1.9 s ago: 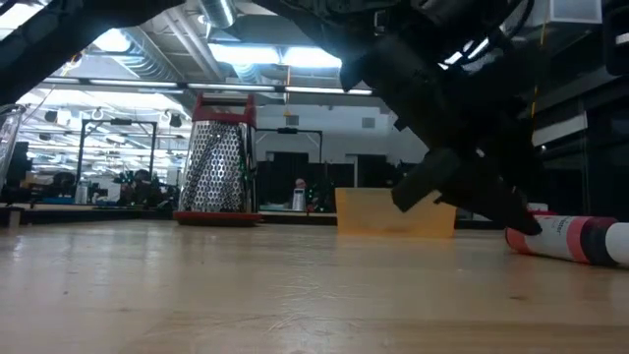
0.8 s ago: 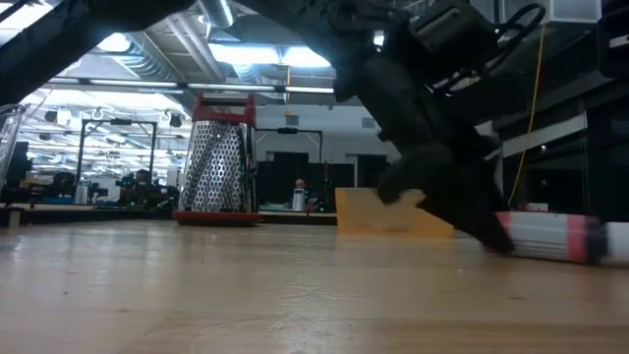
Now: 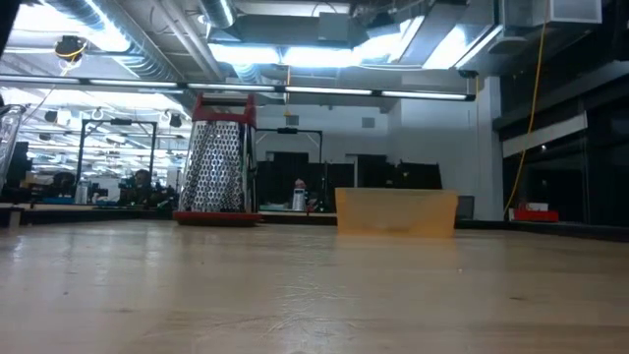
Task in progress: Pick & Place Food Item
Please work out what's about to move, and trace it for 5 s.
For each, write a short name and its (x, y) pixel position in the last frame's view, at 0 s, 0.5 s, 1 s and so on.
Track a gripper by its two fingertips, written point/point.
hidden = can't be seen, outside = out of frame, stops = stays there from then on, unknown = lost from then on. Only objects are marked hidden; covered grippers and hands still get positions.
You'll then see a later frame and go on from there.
red and white bottle: hidden hidden hidden hidden (2, 43) hidden (3, 124) hidden hidden hidden hidden

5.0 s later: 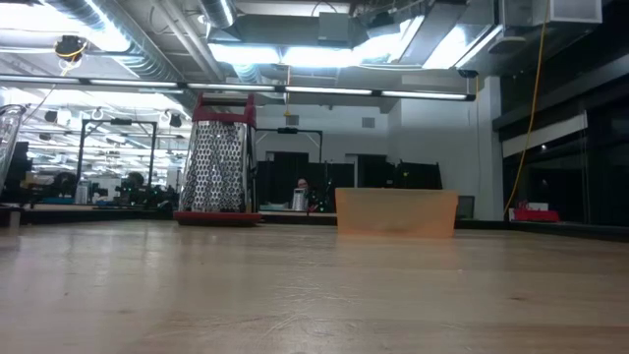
robot's left gripper: outside outside outside outside (133, 24)/outside (153, 119)/(117, 109) (139, 142)/(100, 135) (139, 144)/(101, 137) (139, 145)/(99, 138) (135, 150)/(96, 137) (135, 148)/(100, 130)

